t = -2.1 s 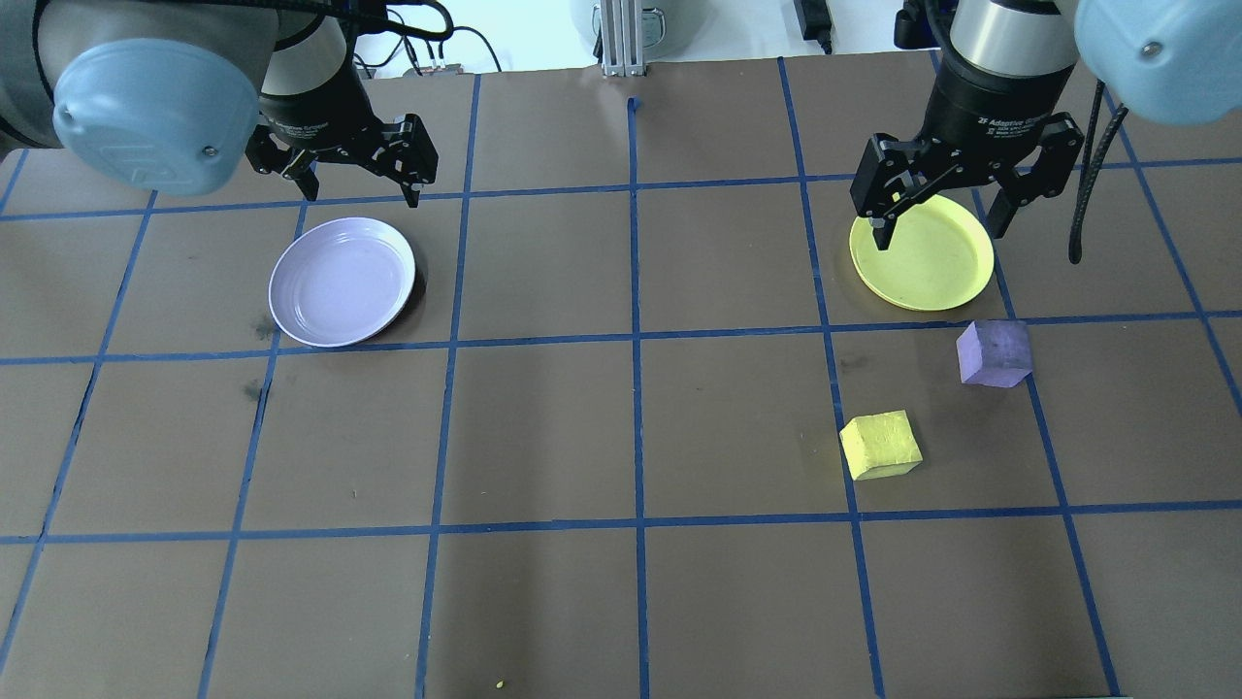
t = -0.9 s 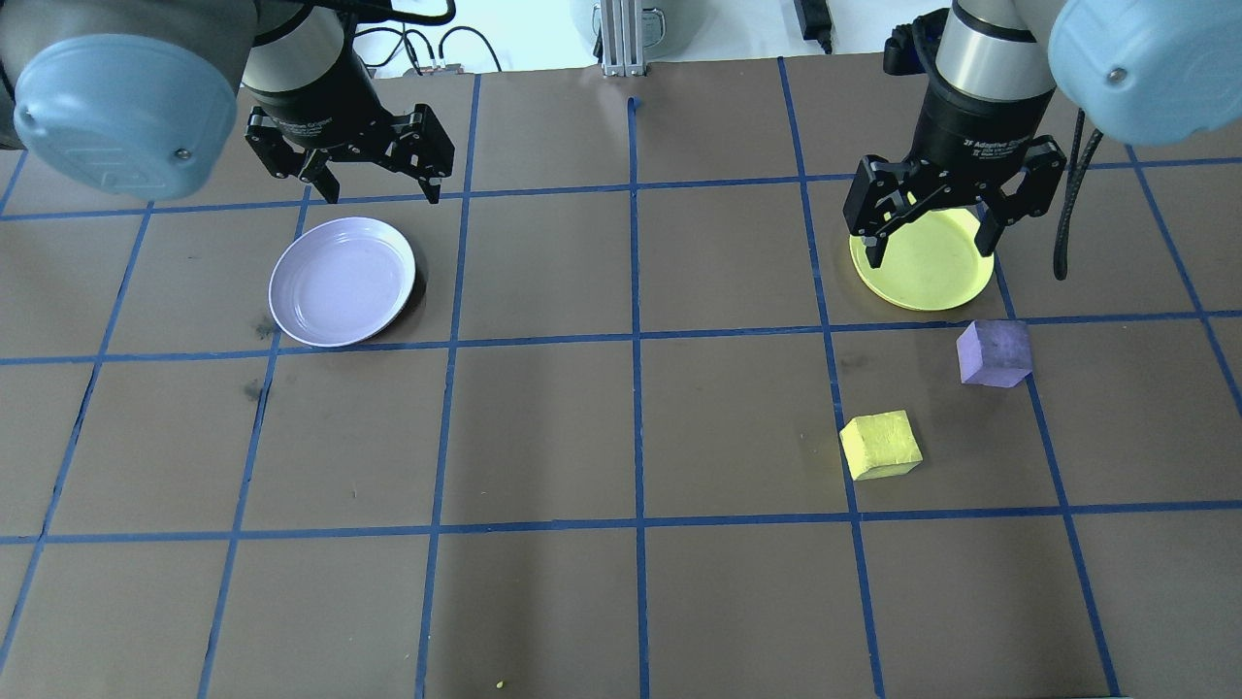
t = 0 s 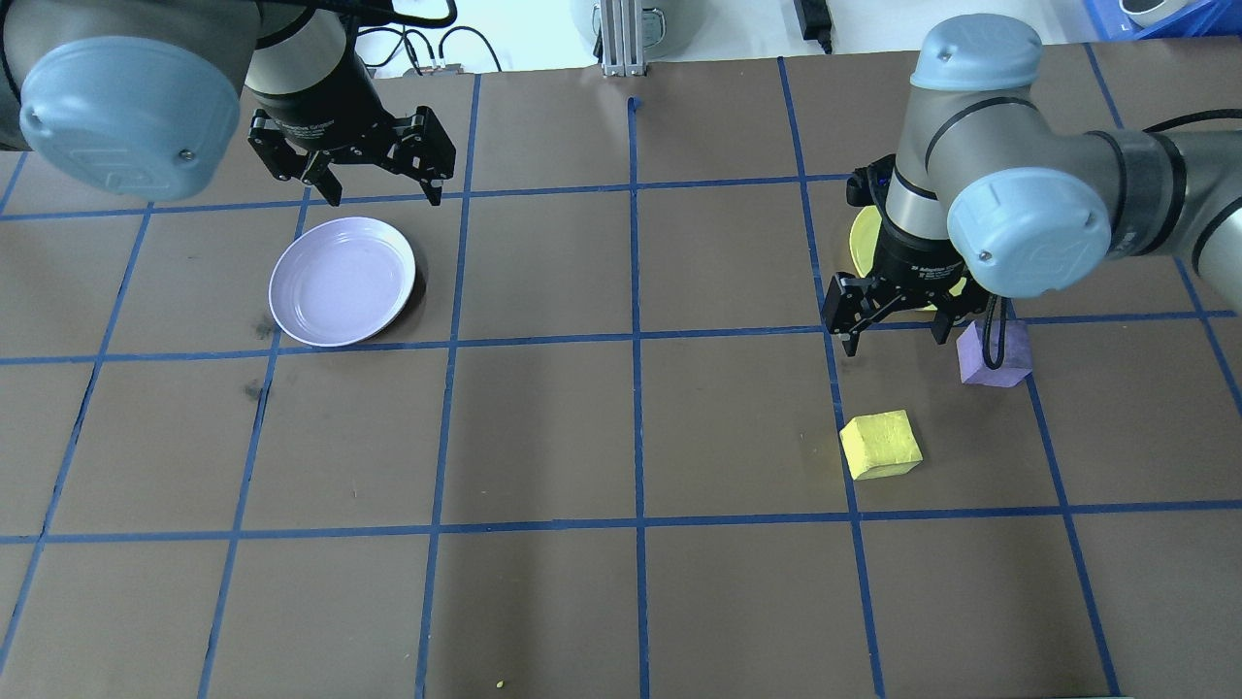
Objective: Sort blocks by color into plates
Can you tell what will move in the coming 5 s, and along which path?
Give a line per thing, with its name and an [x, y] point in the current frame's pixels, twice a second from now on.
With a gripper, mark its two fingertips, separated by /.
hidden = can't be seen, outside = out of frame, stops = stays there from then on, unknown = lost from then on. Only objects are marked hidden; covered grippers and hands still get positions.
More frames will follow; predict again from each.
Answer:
yellow foam block: [881, 445] [881, 445] [884, 446] [890, 408] [907, 307] [933, 244] [930, 247] [939, 254] stops
robot's right gripper: [851, 354]/[934, 343] [856, 434]/[926, 415] [872, 463]/[892, 458] [872, 439]/[894, 433] [886, 306]/[915, 300] [895, 249]/[966, 240] [909, 247]/[979, 238] [956, 256]/[1028, 251] [960, 275]/[1033, 275] [977, 348]/[1024, 349] [988, 370]/[1020, 370]

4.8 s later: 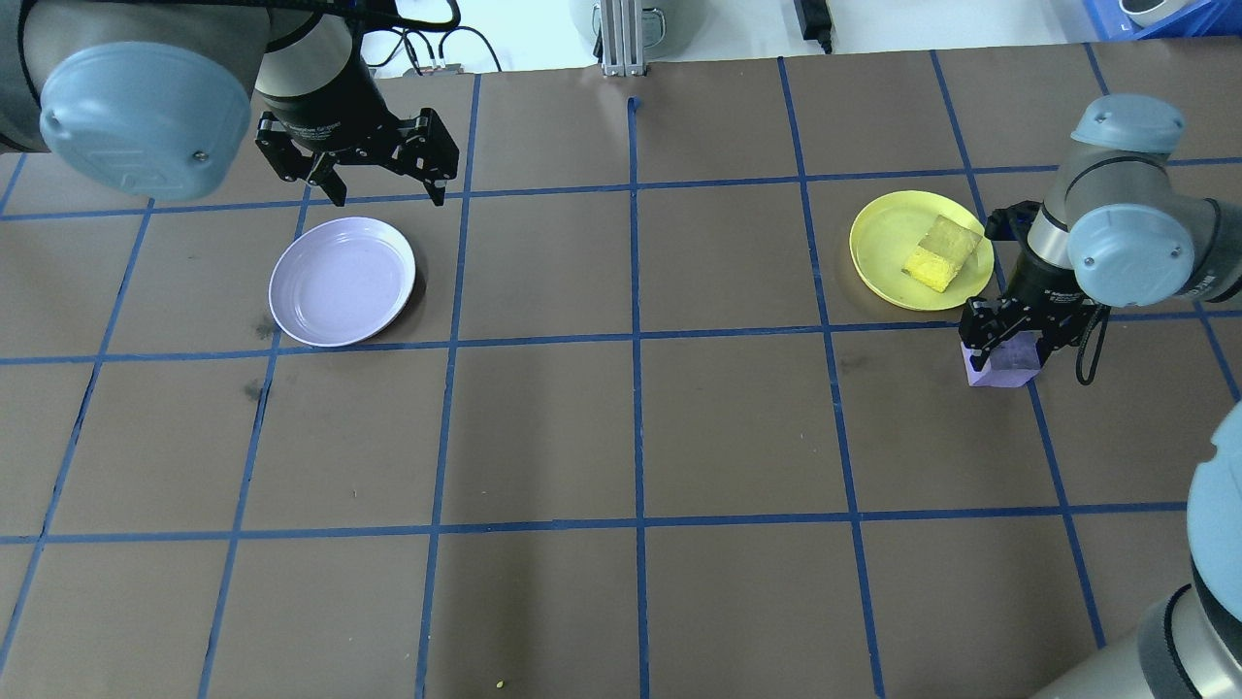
purple foam block: [999, 355] [989, 357] [875, 361] [724, 380] [589, 404] [564, 414] [544, 383] stops
robot's left gripper: [346, 199]/[438, 199] [344, 196]/[437, 196] [341, 194]/[433, 195] [339, 192]/[432, 193] [339, 190]/[432, 191] [339, 188]/[432, 189] [338, 187]/[431, 188] [351, 203]/[441, 204] [407, 255]/[489, 245] [470, 298]/[547, 280] [490, 342]/[563, 324]
robot's right gripper: [988, 370]/[1018, 370] [975, 370]/[1007, 371] [862, 372]/[900, 374] [702, 383]/[740, 390] [562, 407]/[610, 417] [507, 404]/[587, 417] [551, 344]/[630, 360] [736, 280]/[825, 298] [841, 243]/[952, 259] [856, 241]/[974, 245] [853, 232]/[969, 232]

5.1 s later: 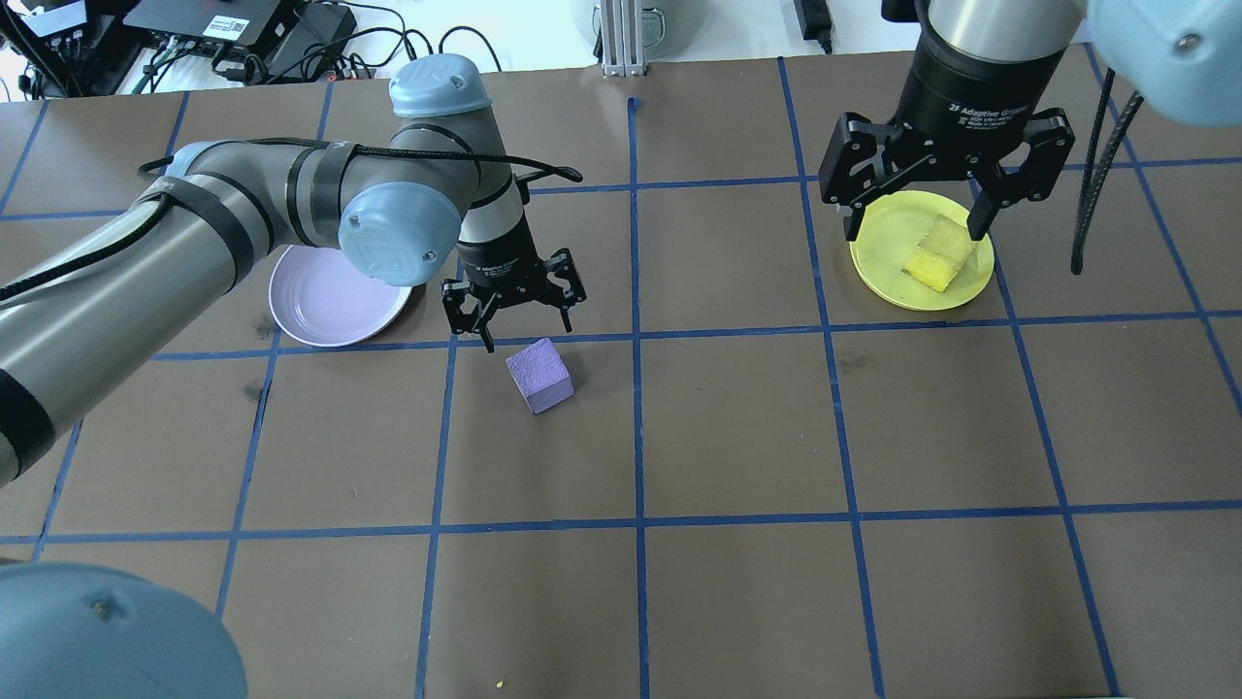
purple foam block: [540, 375] [540, 375] [540, 375] [525, 353] [492, 312] [387, 243] [323, 235] [320, 250] stops
robot's left gripper: [494, 349]/[567, 331] [506, 379]/[576, 361] [528, 389]/[560, 381] [546, 385]/[546, 385] [512, 340]/[512, 340] [392, 242]/[392, 242] [314, 245]/[318, 245] [281, 251]/[346, 252] [266, 229]/[334, 230] [225, 187]/[309, 183] [265, 182]/[365, 177]

